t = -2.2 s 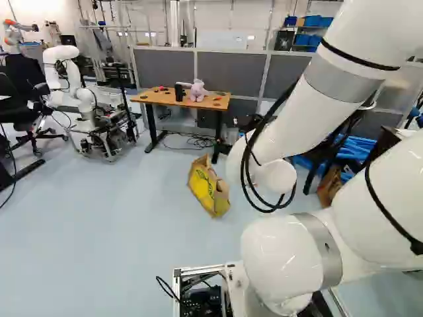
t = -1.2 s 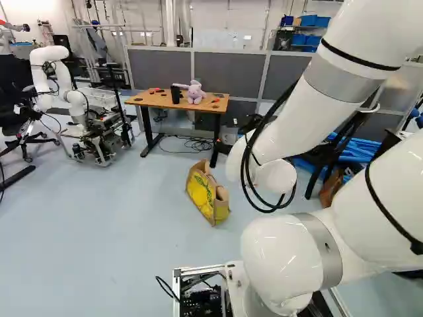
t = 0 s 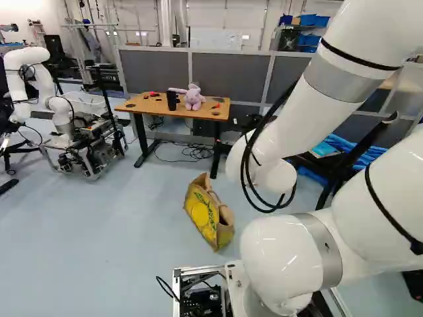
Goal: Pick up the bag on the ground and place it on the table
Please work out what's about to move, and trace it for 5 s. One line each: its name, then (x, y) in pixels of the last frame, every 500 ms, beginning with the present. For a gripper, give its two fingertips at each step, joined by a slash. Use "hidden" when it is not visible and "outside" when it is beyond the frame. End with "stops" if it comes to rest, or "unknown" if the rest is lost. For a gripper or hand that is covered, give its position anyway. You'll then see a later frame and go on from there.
yellow lemon-print tote bag: (209, 212) (210, 220) (211, 227) stops
robot's right gripper: (219, 142)/(247, 141) (219, 142)/(247, 141) (219, 142)/(247, 141) (218, 144)/(247, 143) (212, 145)/(239, 143) (206, 147)/(231, 144) (200, 153)/(224, 150) (197, 160)/(220, 157) (197, 168)/(220, 165) (198, 177)/(220, 174) (199, 185)/(221, 181)

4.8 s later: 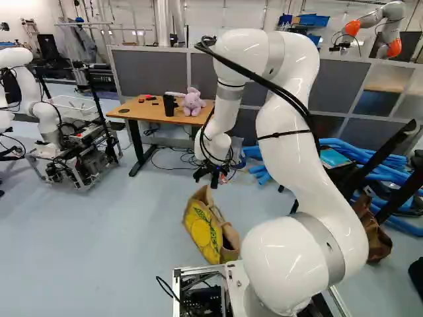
robot's right gripper: (198, 182)/(221, 178) (199, 188)/(220, 184) (199, 194)/(220, 187) (200, 200)/(218, 189) (200, 204)/(217, 194) (200, 208)/(217, 197) (200, 212)/(217, 201) (200, 215)/(216, 205) (200, 219)/(216, 208) (200, 221)/(215, 211) (206, 219)/(210, 217)

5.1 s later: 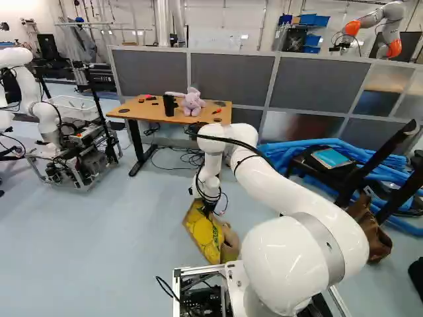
yellow lemon-print tote bag: (211, 231) (212, 229) (213, 227) (214, 224) (215, 221) (215, 217) (215, 213) (215, 209) (215, 204) (216, 200) (217, 196)
robot's right gripper: (207, 218)/(209, 217) (207, 216)/(209, 215) (207, 212)/(209, 211) (207, 209)/(209, 208) (208, 205)/(209, 204) (208, 201)/(209, 200) (208, 197)/(210, 196) (208, 193)/(210, 192) (208, 189)/(210, 188) (209, 184)/(210, 183) (209, 180)/(211, 179)

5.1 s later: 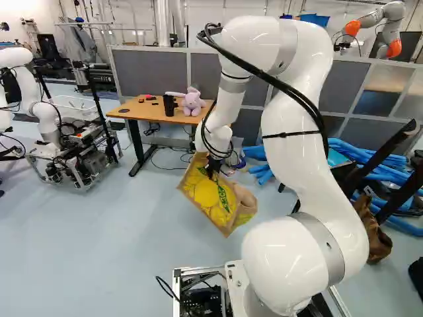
yellow lemon-print tote bag: (217, 195) (218, 192) (219, 188) (220, 186) (220, 183) (221, 180) (221, 175) (222, 170) (224, 163) (226, 155) (227, 148)
robot's right gripper: (209, 179)/(211, 178) (210, 176)/(212, 175) (211, 173)/(213, 172) (212, 170)/(214, 169) (212, 166)/(214, 165) (212, 162)/(214, 162) (212, 159)/(214, 159) (212, 154)/(215, 154) (214, 147)/(217, 146) (217, 139)/(219, 138) (217, 133)/(220, 132)

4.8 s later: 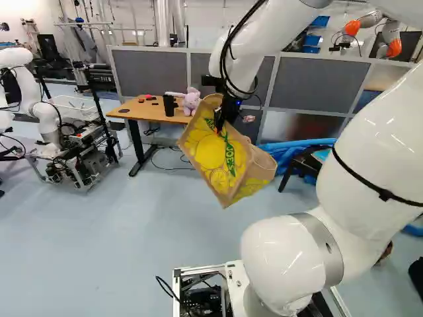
yellow lemon-print tote bag: (226, 151) (228, 145) (230, 142) (233, 139) (237, 136) (240, 134) stops
robot's right gripper: (217, 135)/(220, 134) (218, 129)/(221, 129) (219, 123)/(221, 123) (220, 120)/(222, 120) (224, 116)/(227, 116) (227, 113)/(230, 113) stops

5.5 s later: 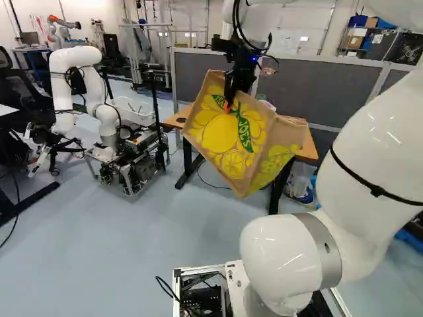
robot's right gripper: (227, 113)/(230, 113) (227, 113)/(230, 113) (227, 113)/(230, 113) (227, 113)/(230, 113) (227, 113)/(230, 113) (227, 113)/(230, 113) (227, 113)/(229, 113) (227, 113)/(229, 113) (227, 113)/(229, 112) (223, 113)/(225, 112) (216, 117)/(217, 116)

